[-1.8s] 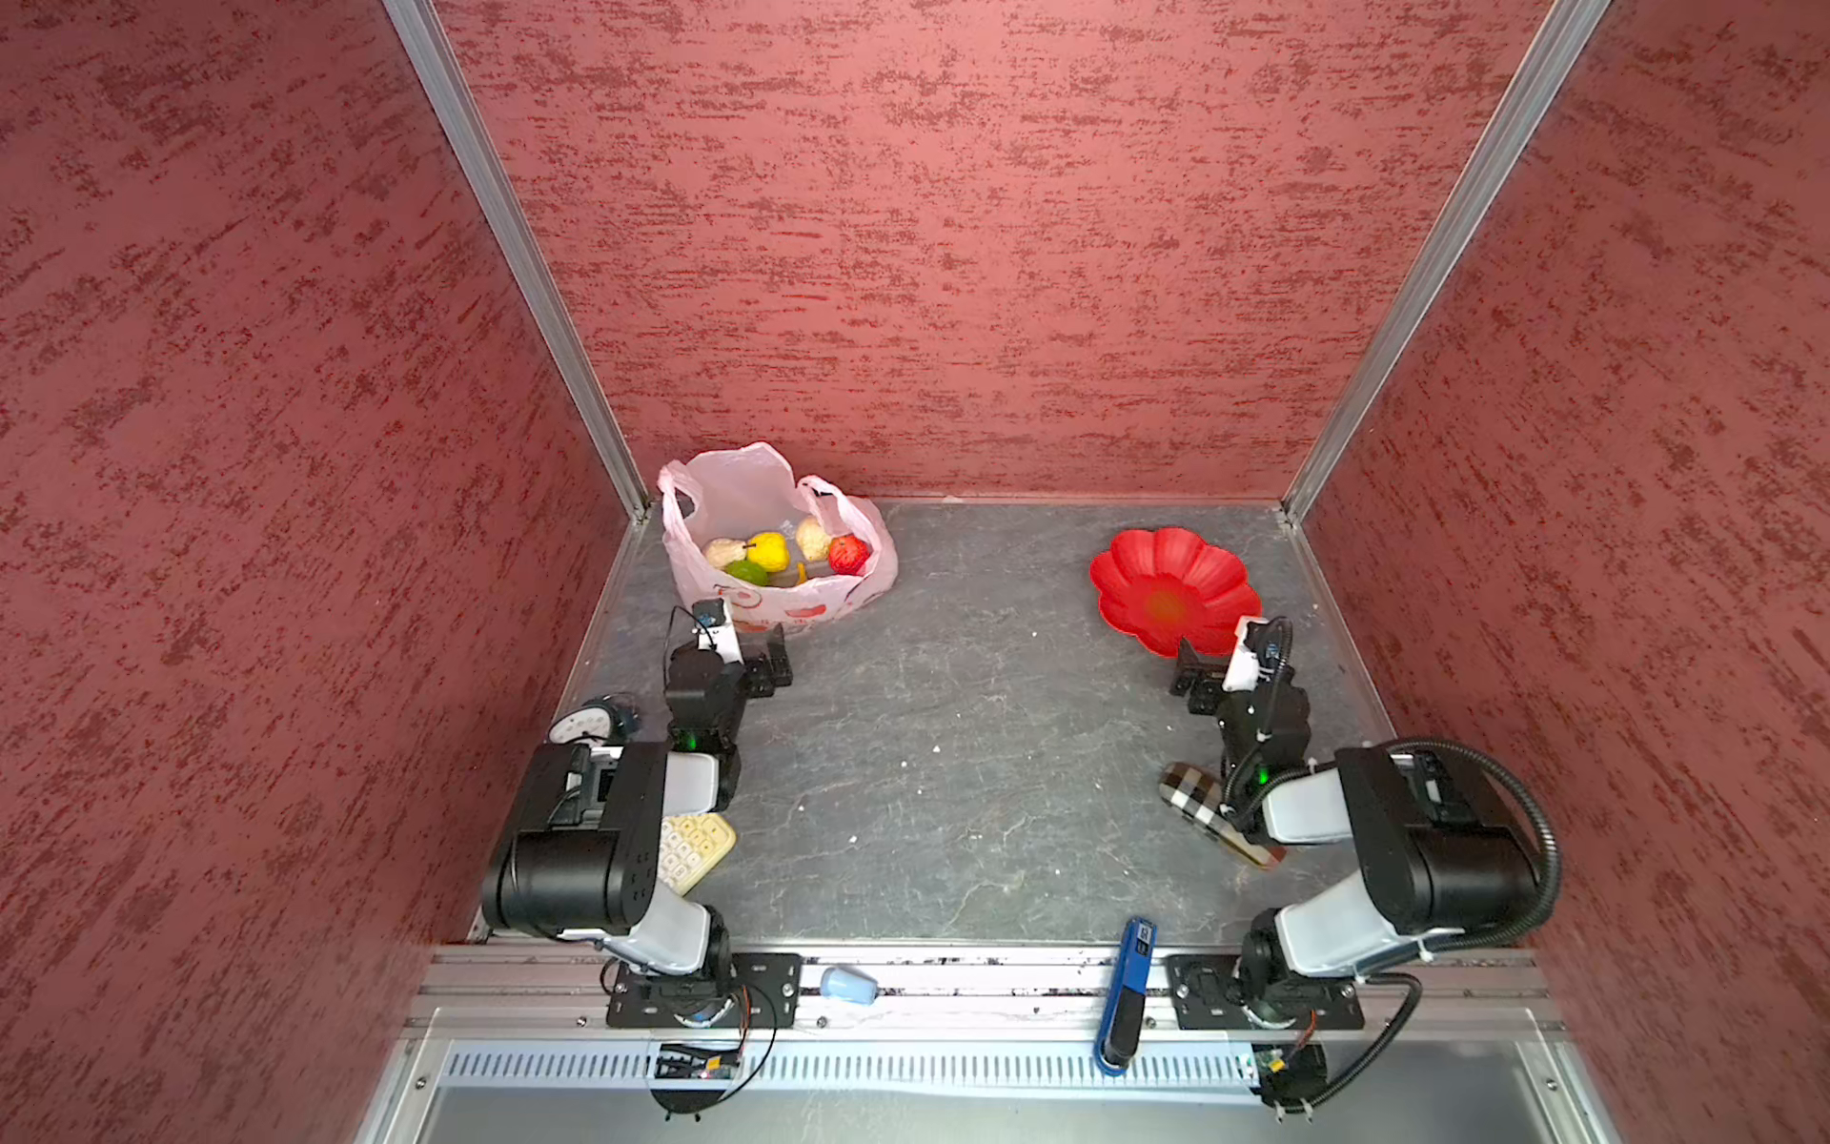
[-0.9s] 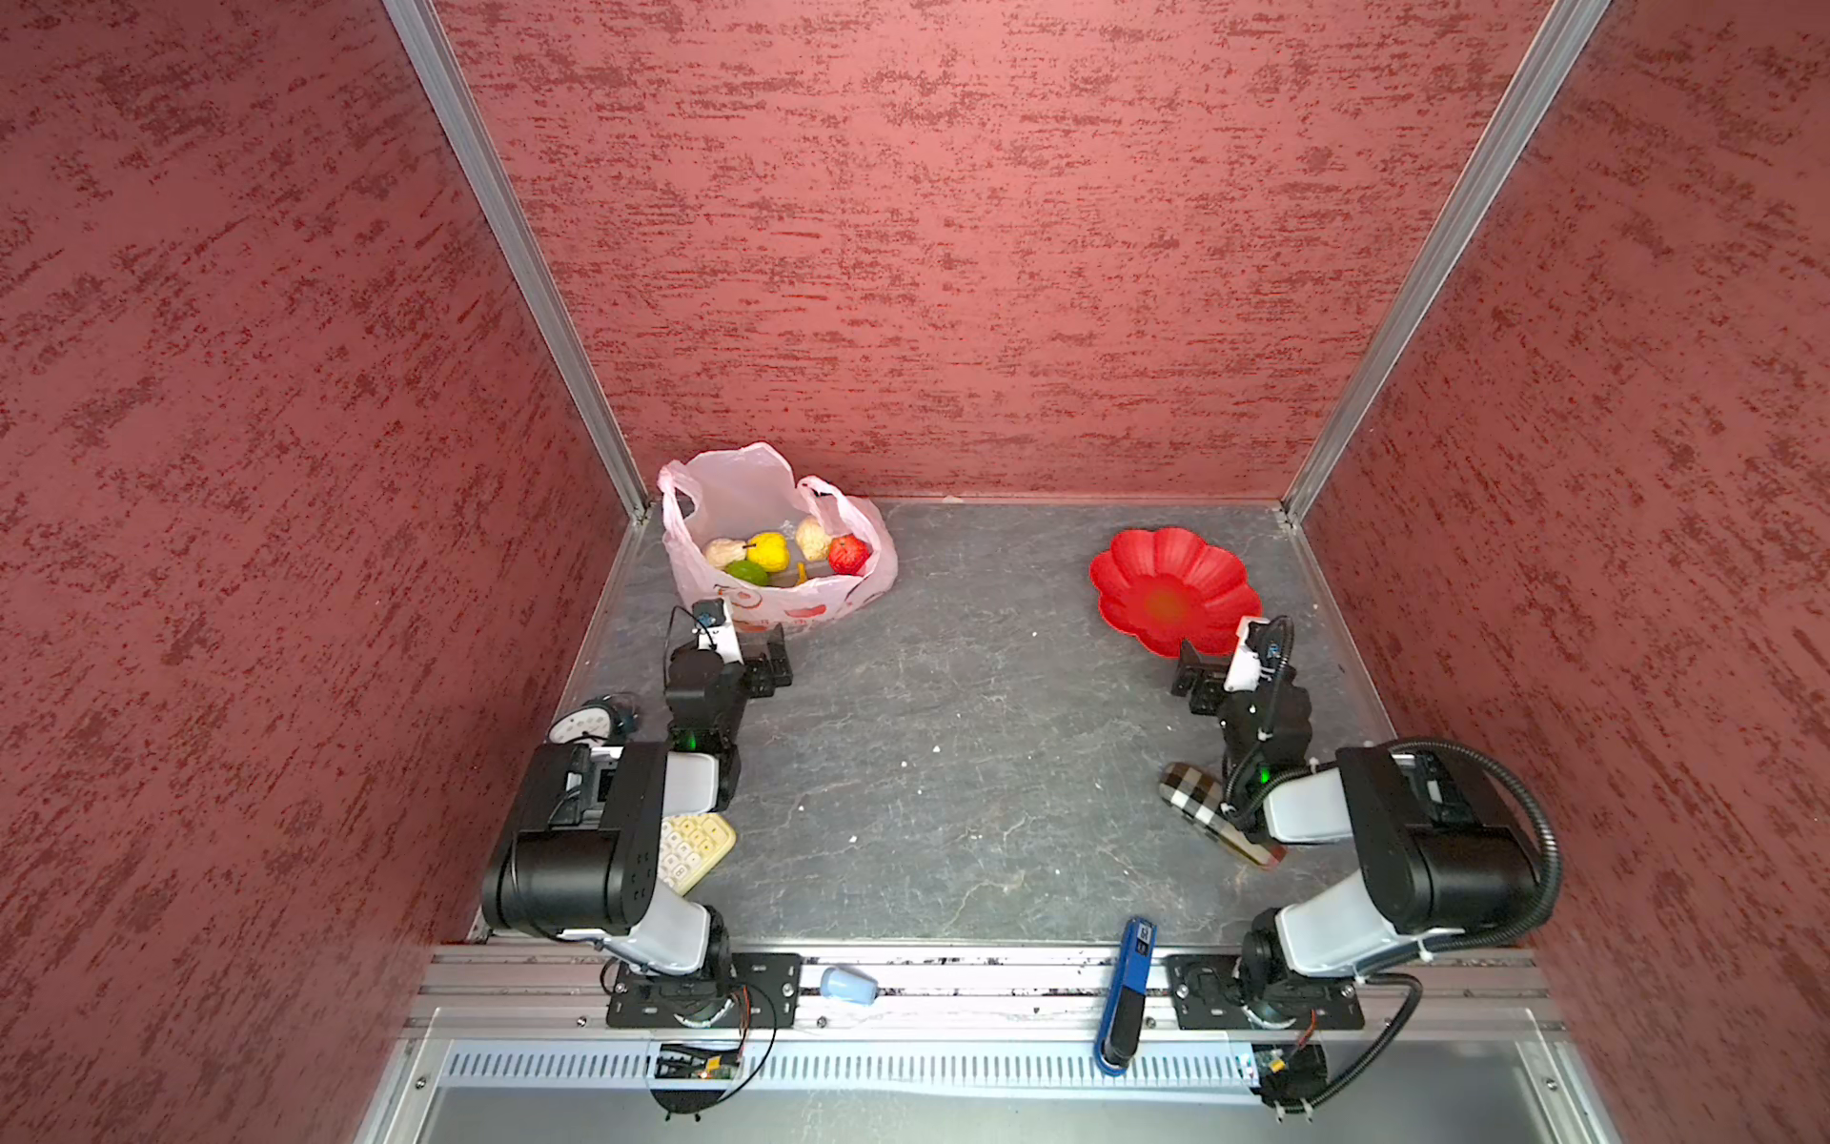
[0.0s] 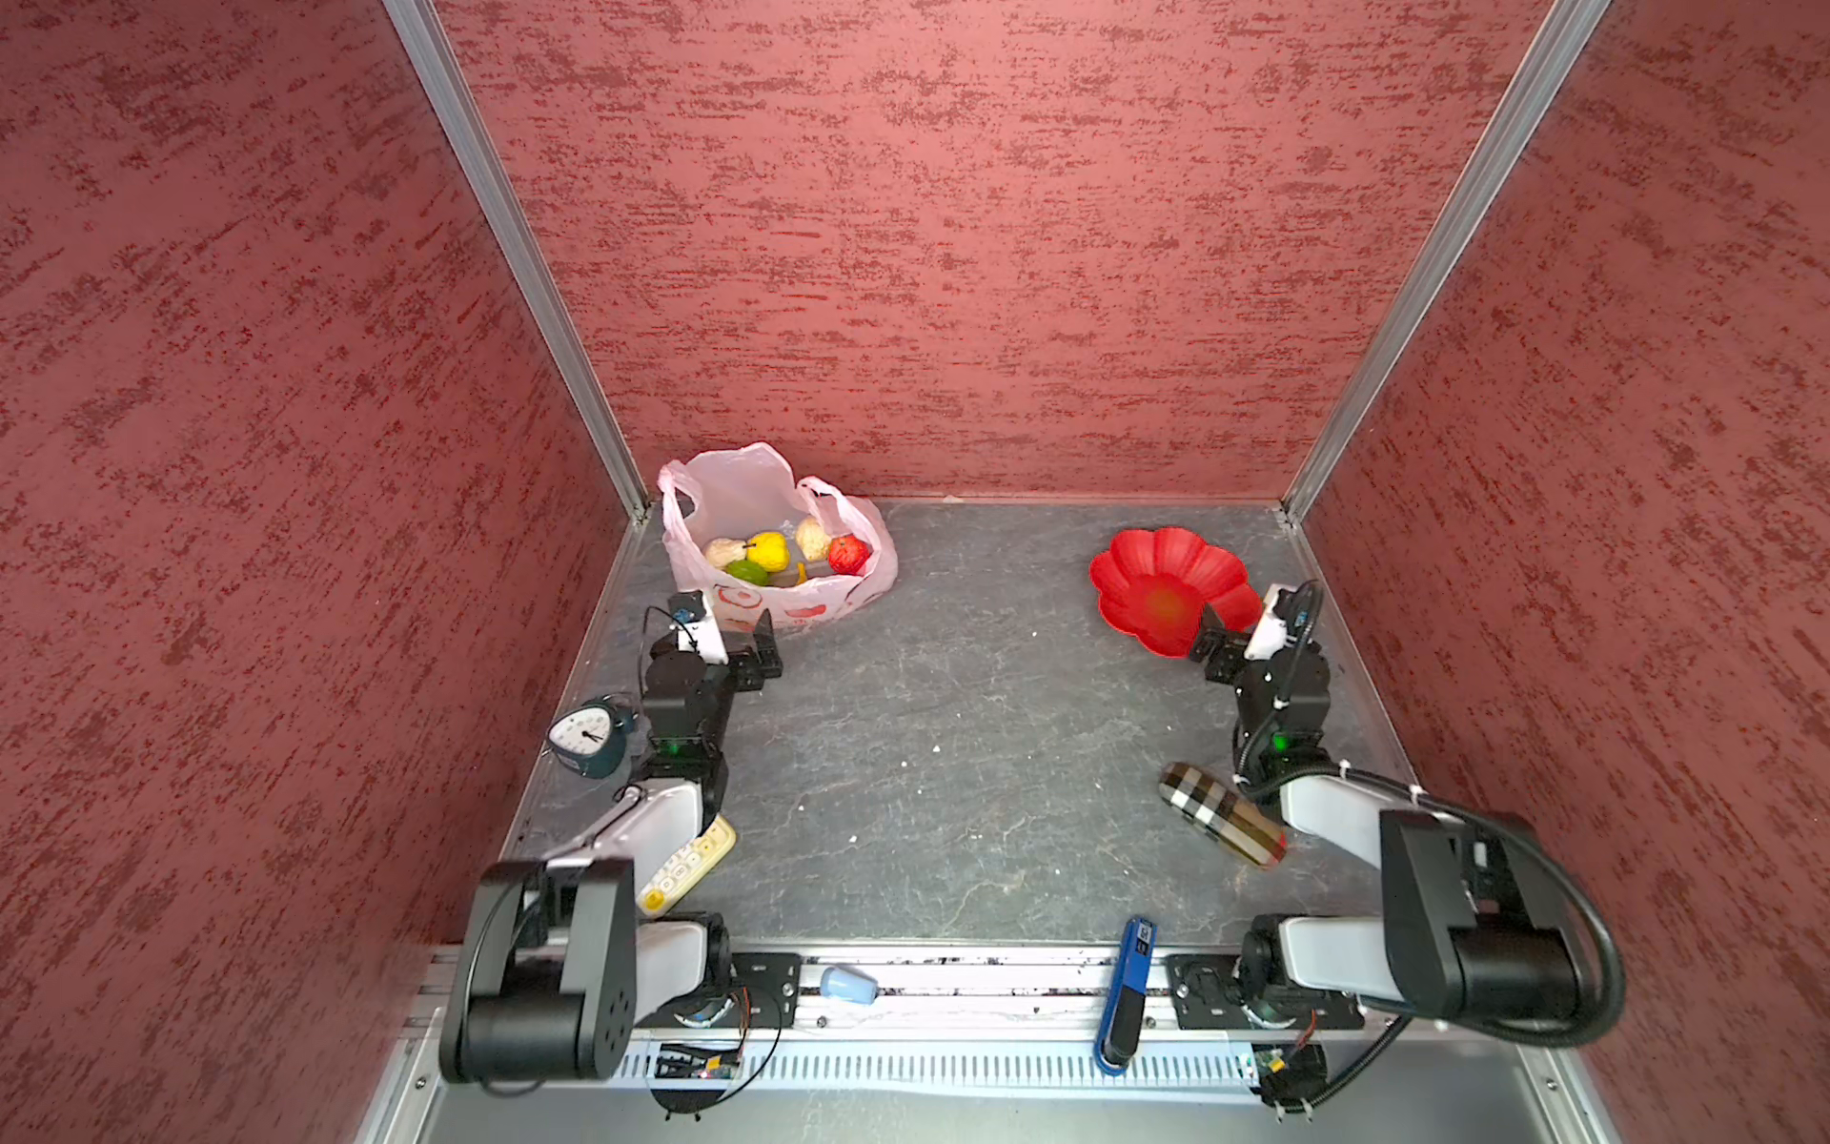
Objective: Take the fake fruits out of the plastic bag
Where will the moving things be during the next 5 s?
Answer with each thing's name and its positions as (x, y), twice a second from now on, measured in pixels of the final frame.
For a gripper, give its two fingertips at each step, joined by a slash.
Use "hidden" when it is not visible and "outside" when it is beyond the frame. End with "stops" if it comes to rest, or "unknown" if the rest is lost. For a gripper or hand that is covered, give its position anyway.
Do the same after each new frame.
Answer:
red flower-shaped bowl: (1172, 589) (1172, 589) (1172, 589) (1172, 589) (1169, 583) (1153, 591) (1101, 655) stops
robot's left gripper: (694, 619)/(766, 612) (628, 653)/(690, 606) (706, 662)/(772, 627) (705, 665)/(774, 630) (702, 665)/(771, 629) (703, 665)/(772, 629) (701, 666)/(771, 631) (695, 665)/(766, 630) (662, 582)/(737, 550) (654, 565)/(721, 536) (698, 543)/(721, 534)
robot's right gripper: (1208, 607)/(1278, 621) (1244, 565)/(1310, 600) (1236, 612)/(1279, 642) (1230, 616)/(1259, 639) (1223, 627)/(1236, 638) (1203, 624)/(1205, 625) (1158, 699)/(1160, 700) (1163, 709)/(1181, 720) (1181, 667)/(1212, 683) (1084, 609)/(1121, 608) (962, 545)/(1000, 532)

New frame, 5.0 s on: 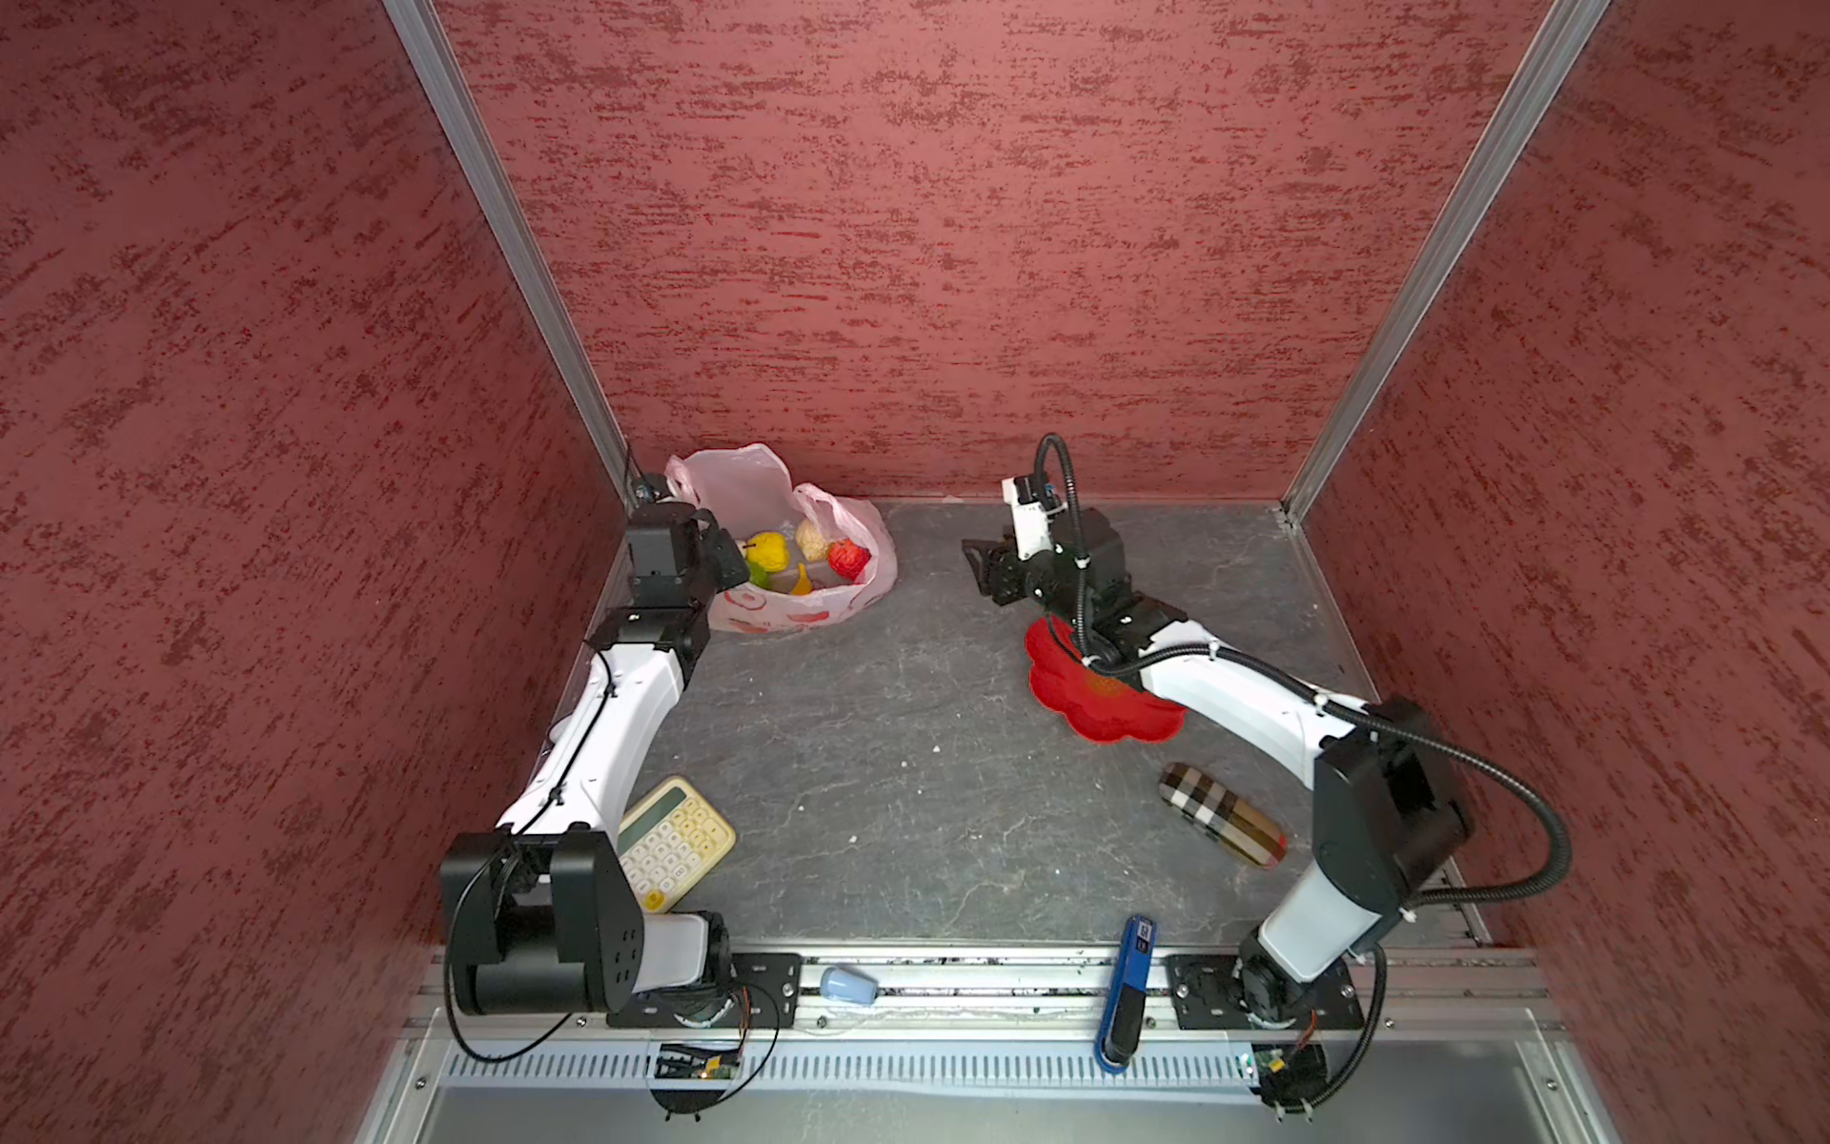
pink plastic bag: (778, 546) (781, 549) (779, 549) (778, 549) (819, 632) (842, 684) (849, 692) stops
yellow fake banana: (792, 589) (789, 598) (792, 598) (795, 598) (829, 659) (846, 690) (849, 689) (849, 689) hidden hidden hidden
yellow fake pear: (766, 549) (766, 549) (768, 551) (769, 552) (803, 603) (827, 635) (832, 639) (832, 638) hidden (832, 635) (832, 635)
cream fake fruit: (809, 541) (809, 543) (809, 543) (809, 543) hidden (858, 635) (858, 635) (858, 635) (858, 635) hidden hidden
robot's left gripper: (698, 543)/(721, 534) (711, 567)/(717, 564) (717, 570)/(721, 568) (734, 582)/(736, 581) (793, 683)/(795, 682) (810, 796)/(822, 792) (767, 760)/(842, 733) (760, 717)/(840, 694) (836, 691)/(903, 701) (833, 710)/(903, 735) (843, 709)/(882, 724)
robot's right gripper: (962, 545)/(1000, 532) (877, 562)/(916, 532) (844, 563)/(879, 531) (848, 555)/(852, 551) (880, 638)/(882, 636) (941, 719)/(946, 714) (943, 717)/(959, 702) stops

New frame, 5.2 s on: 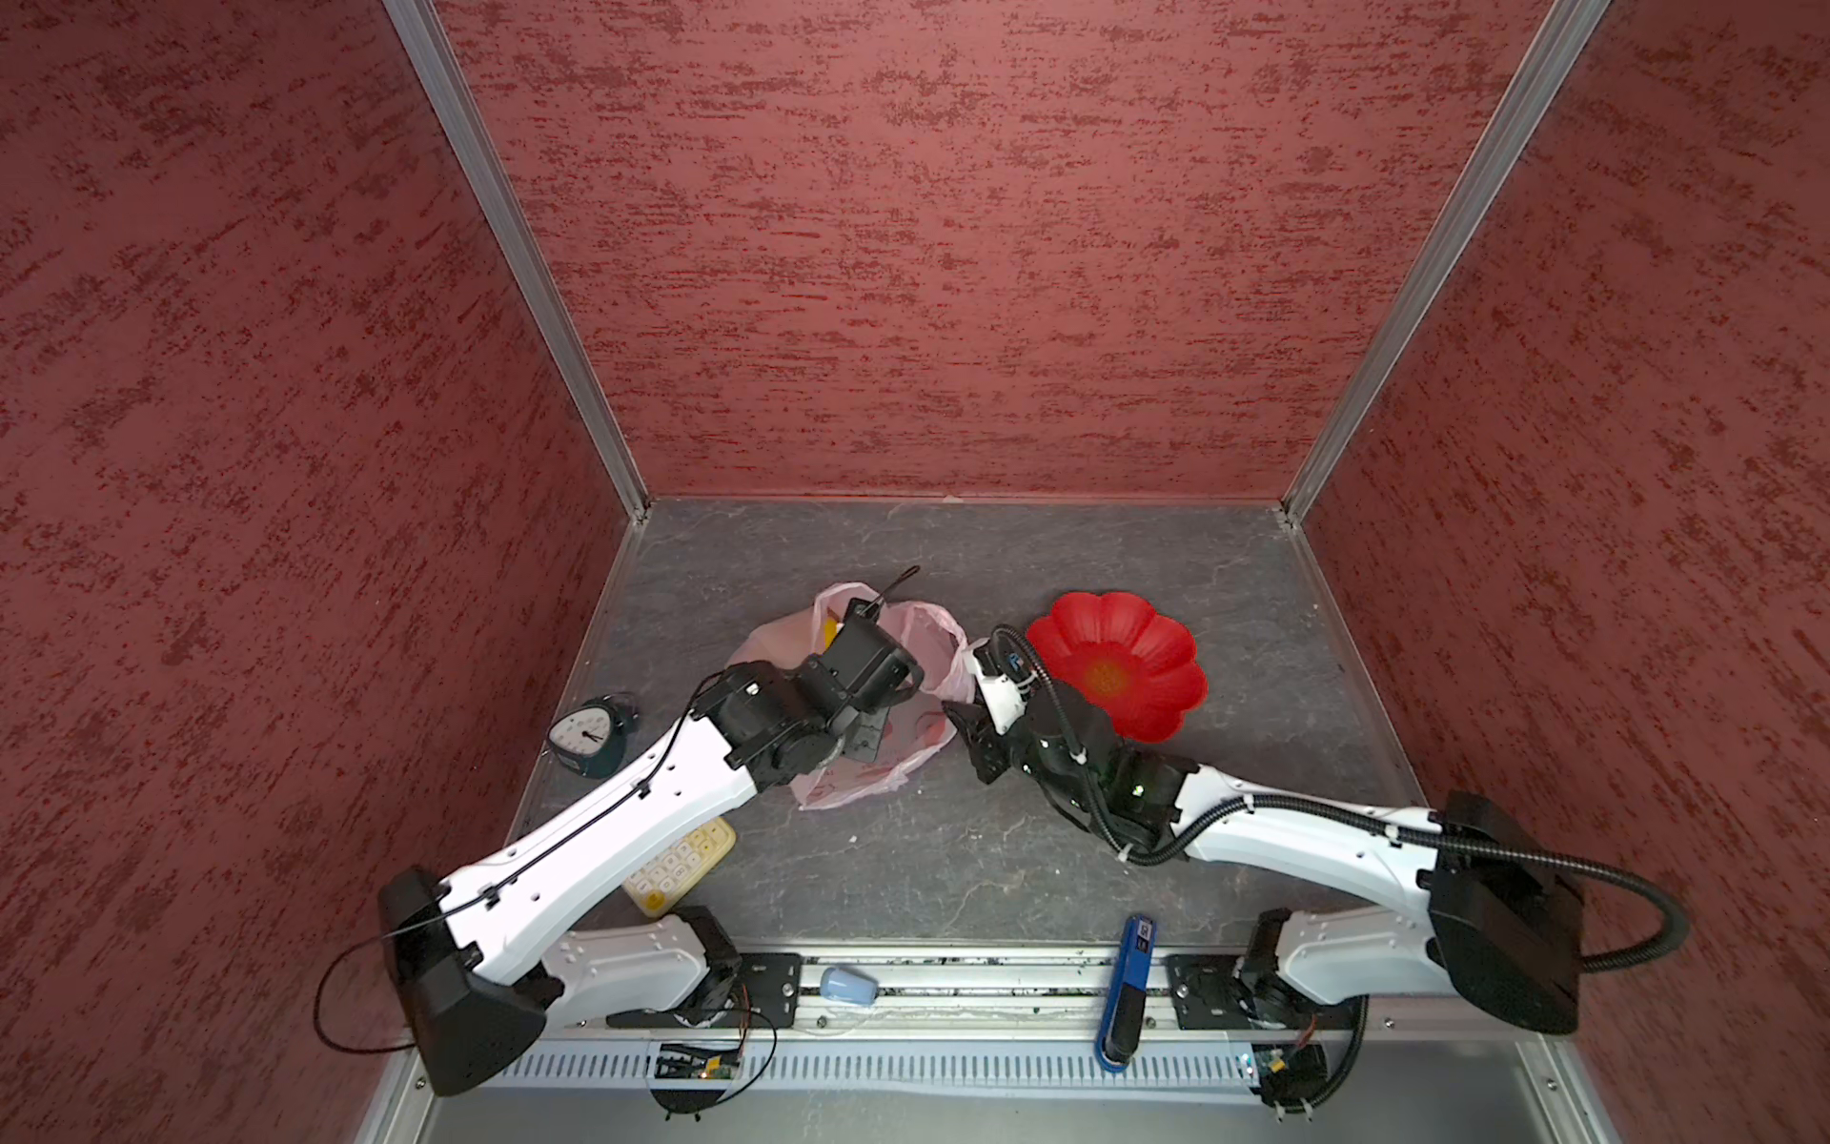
robot's left gripper: (841, 702)/(854, 706) (774, 734)/(779, 734) (761, 735)/(766, 734) (753, 724)/(757, 723) (757, 724)/(760, 724) (740, 744)/(742, 743) (756, 780)/(758, 780) (760, 804)/(762, 803) (753, 784)/(755, 783) (774, 771)/(776, 770) (794, 745)/(796, 744)
robot's right gripper: (942, 708)/(958, 696) (948, 700)/(962, 692) (972, 709)/(1005, 694) (951, 663)/(984, 643) (800, 699)/(827, 681) (844, 710)/(868, 697) (870, 758)/(896, 744) (878, 758)/(908, 744) (891, 677)/(923, 668) (906, 637)/(941, 628) (877, 638)/(923, 626)

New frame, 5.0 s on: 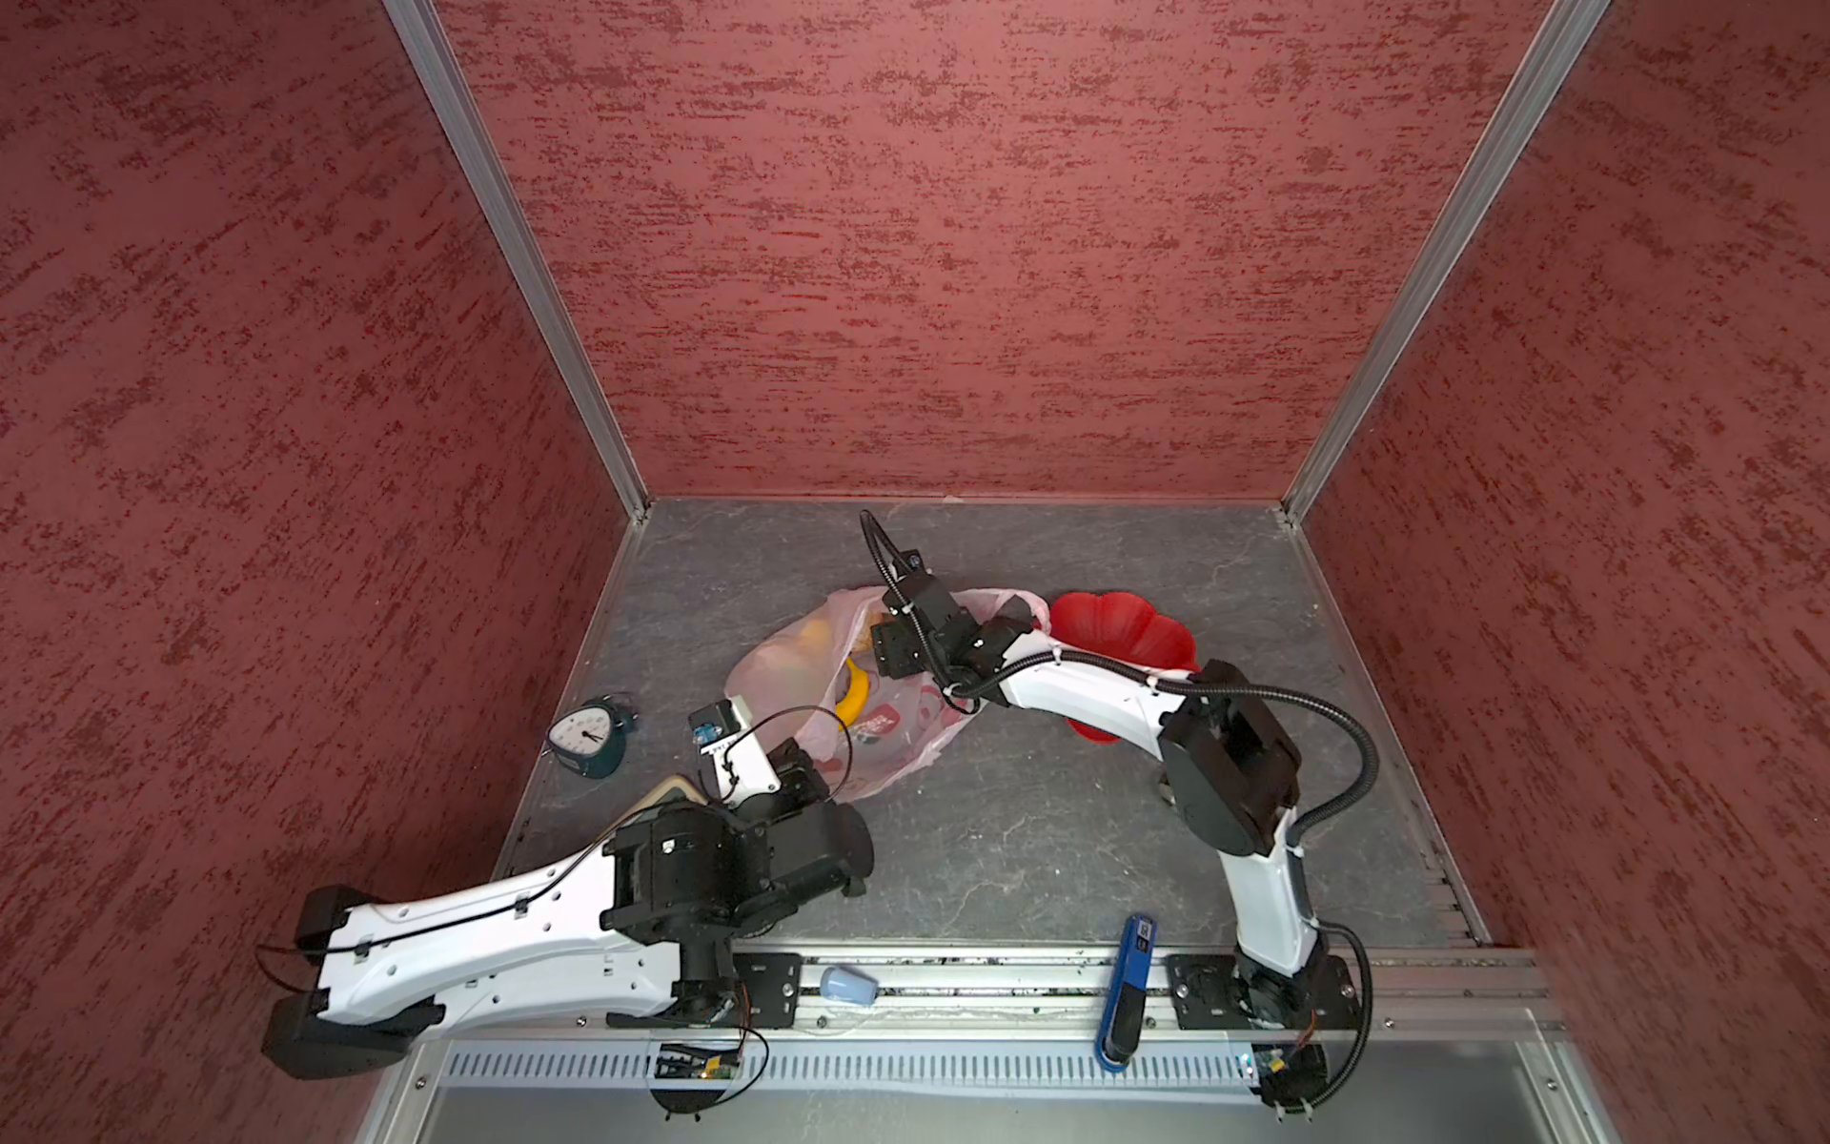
red fake apple: hidden hidden hidden hidden hidden hidden hidden hidden (889, 675) (901, 641) (972, 584)
robot's right gripper: (878, 638)/(924, 626) (878, 635)/(925, 623) (877, 640)/(923, 626) (876, 647)/(922, 634) (877, 635)/(918, 624) (875, 633)/(917, 622) (876, 629)/(912, 620) (873, 645)/(906, 633) (873, 685)/(906, 667) (890, 664)/(924, 643) (941, 580)/(981, 562)

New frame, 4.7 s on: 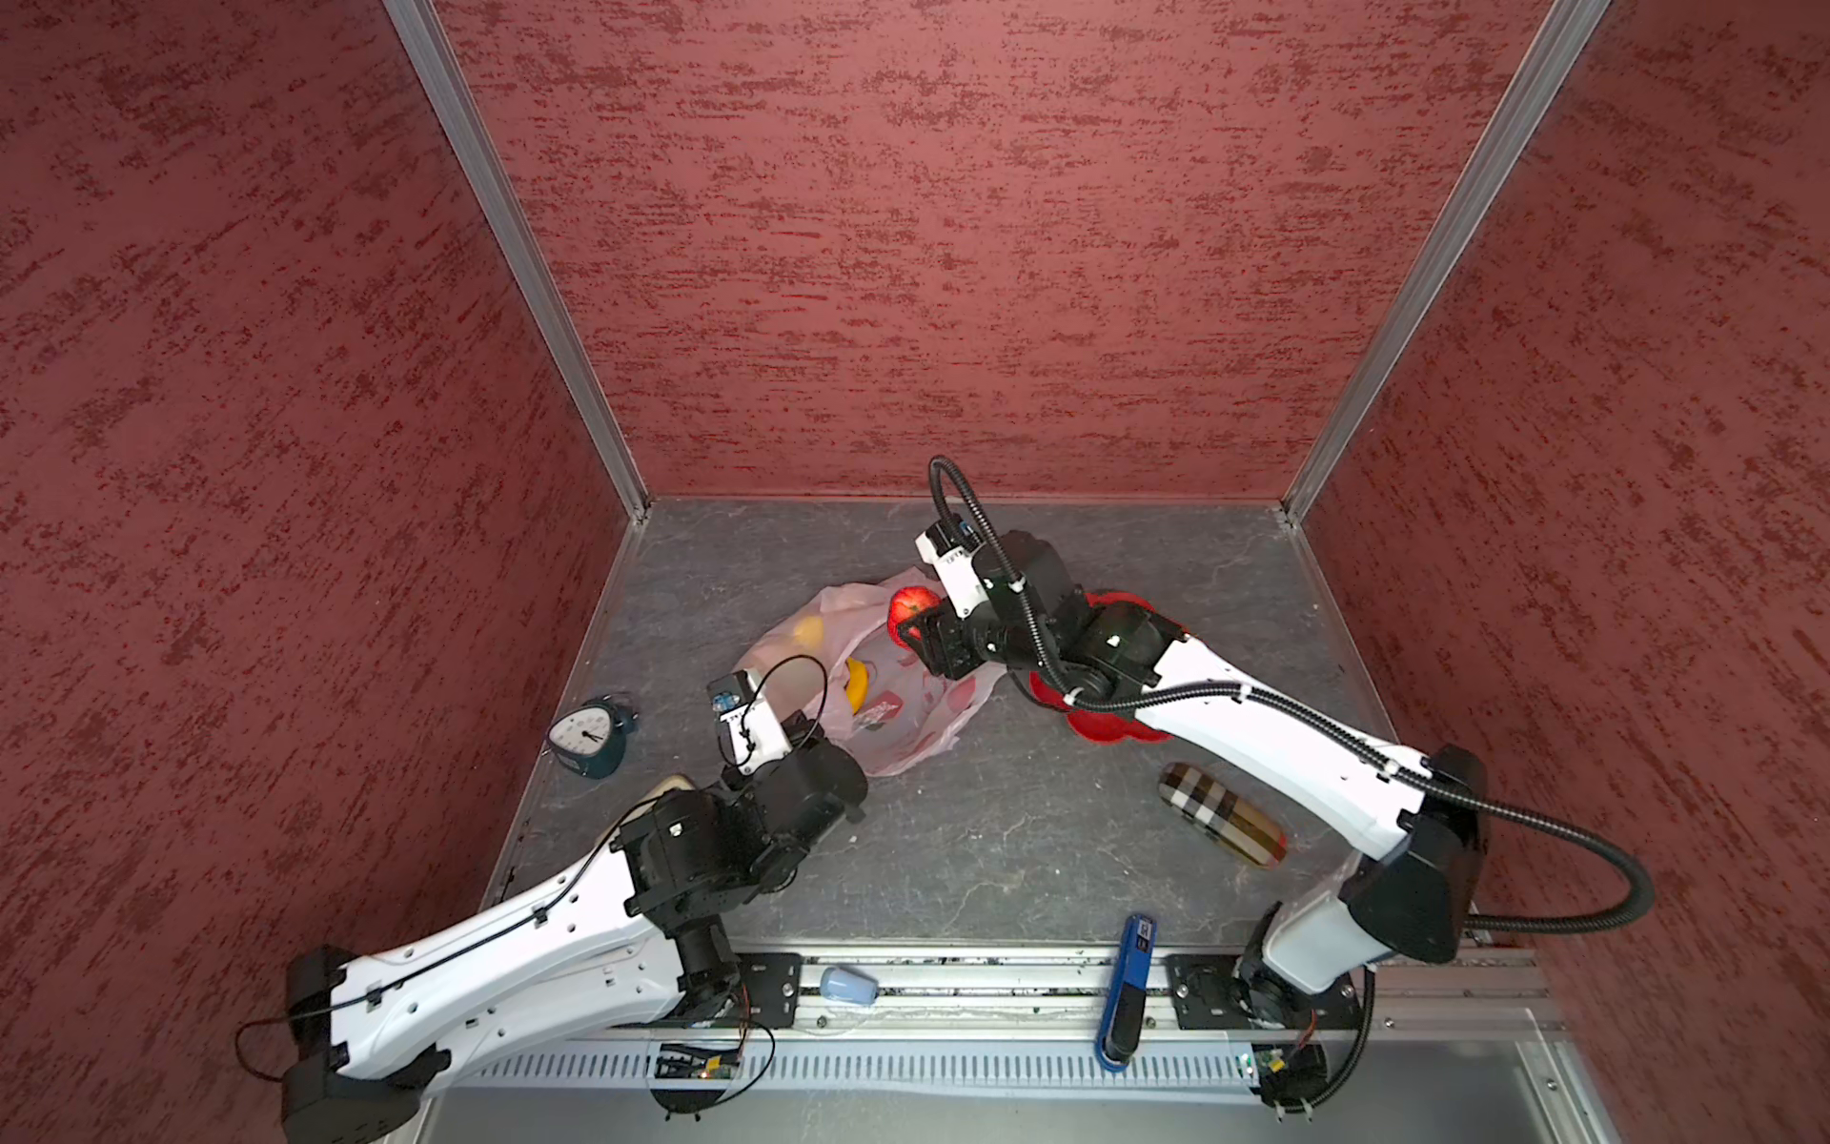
red fake apple: (912, 612) (1025, 558) (1106, 576) (1108, 630) (1107, 643) (1107, 646) (1107, 646) (1107, 646) hidden hidden hidden
yellow fake banana: (855, 686) (853, 686) (852, 686) (852, 686) (852, 686) (852, 686) (852, 686) (849, 689) (843, 694) (836, 700) (823, 712)
robot's left gripper: (801, 717)/(803, 716) (793, 721)/(795, 720) (789, 724)/(791, 724) (786, 727)/(788, 726) (782, 728)/(785, 728) (781, 728)/(783, 727) (780, 728)/(782, 727) (775, 728)/(777, 727) (760, 736)/(763, 735) (727, 756)/(729, 755) (709, 762)/(711, 761)
robot's right gripper: (902, 628)/(939, 607) (997, 541)/(1039, 529) (1090, 581)/(1130, 580) (1089, 628)/(1127, 628) (1090, 641)/(1127, 642) (1089, 644)/(1125, 646) (1088, 644)/(1126, 646) (1089, 647)/(1133, 650) (1099, 632)/(1147, 636) (1037, 580)/(1087, 571) (838, 619)/(879, 588)

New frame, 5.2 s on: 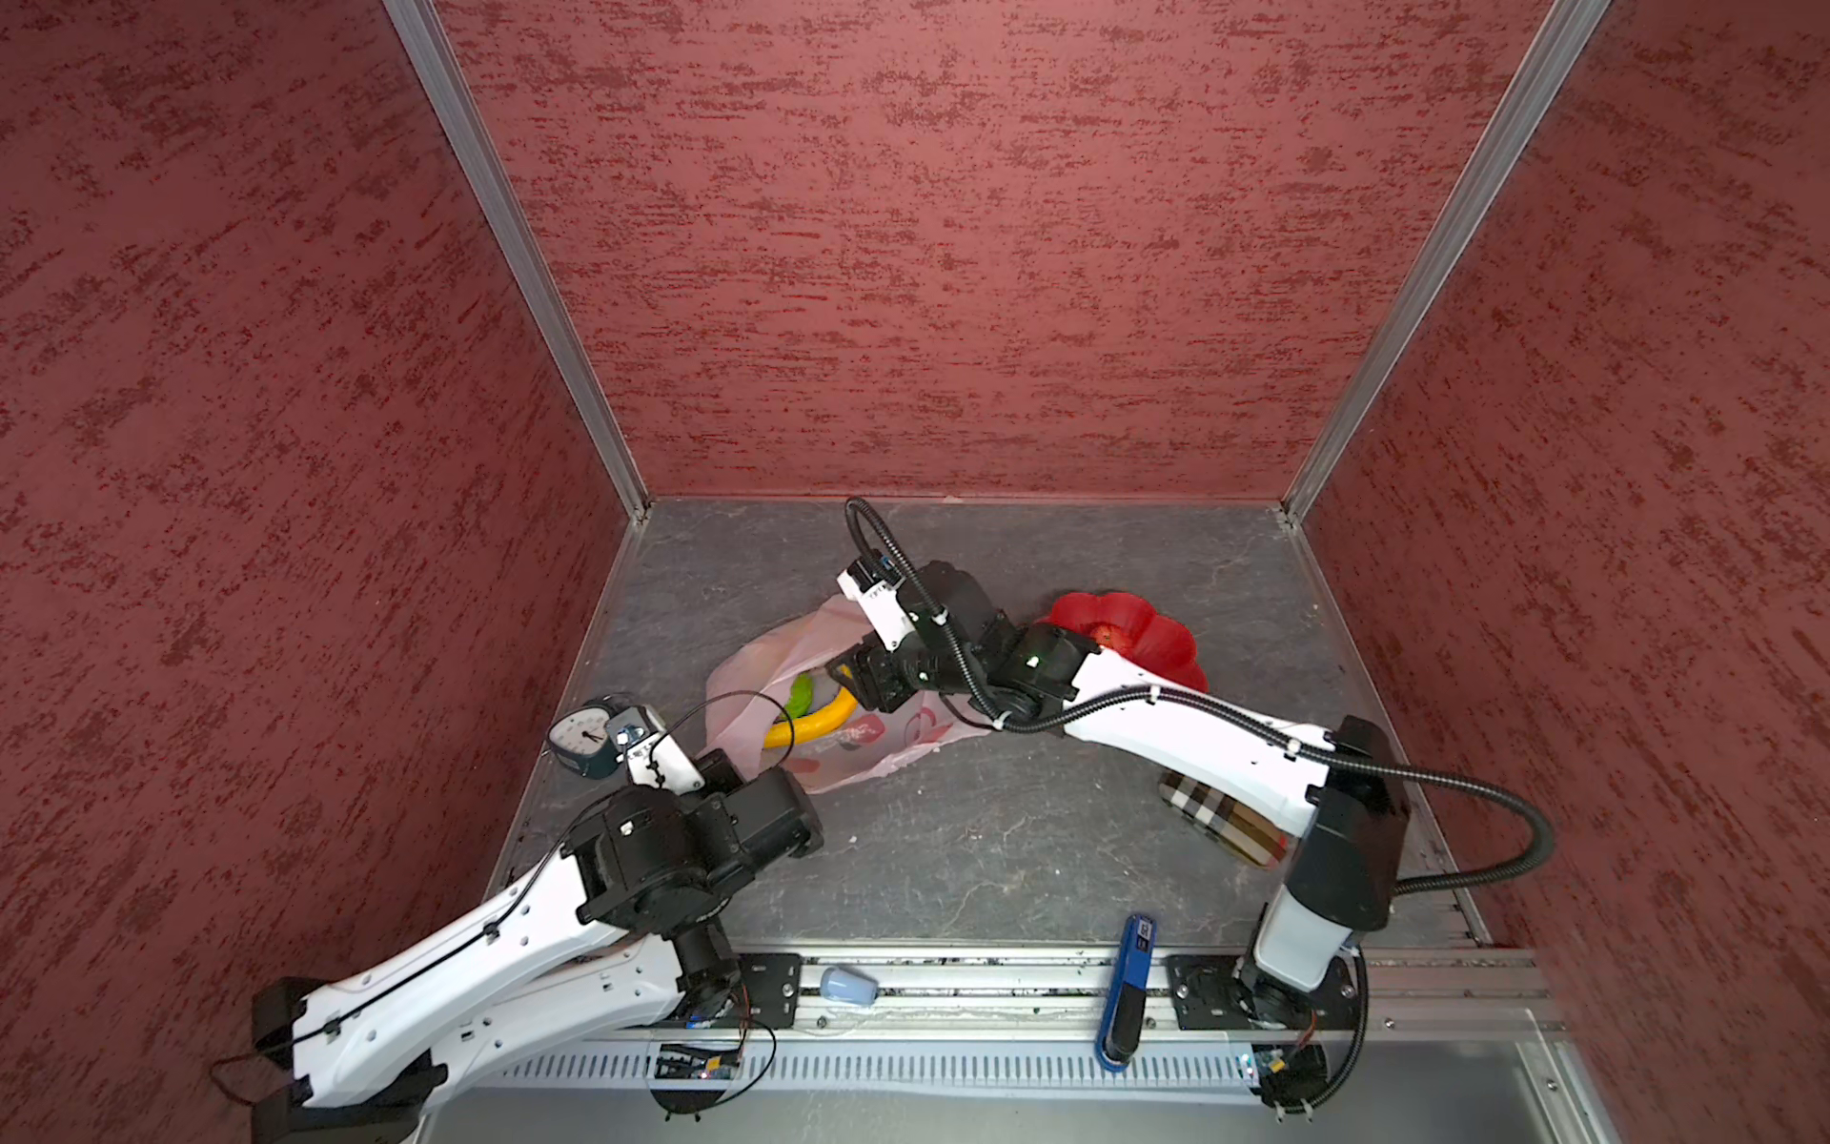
robot's left gripper: (693, 767)/(695, 765) (685, 765)/(688, 764) (677, 781)/(679, 779) (686, 793)/(687, 791) (711, 792)/(713, 790) (724, 788)/(726, 787) (742, 783)/(744, 782) (745, 782)/(747, 781) (721, 785)/(723, 783) (726, 774)/(728, 773) (739, 760)/(741, 758)
robot's right gripper: (827, 670)/(861, 645) (796, 733)/(826, 708) (801, 770)/(830, 753) (806, 764)/(840, 747) (781, 717)/(828, 700) (769, 708)/(818, 692) (761, 705)/(808, 690) (763, 698)/(801, 688) (776, 704)/(810, 692) (794, 707)/(828, 692) (825, 716)/(860, 697)

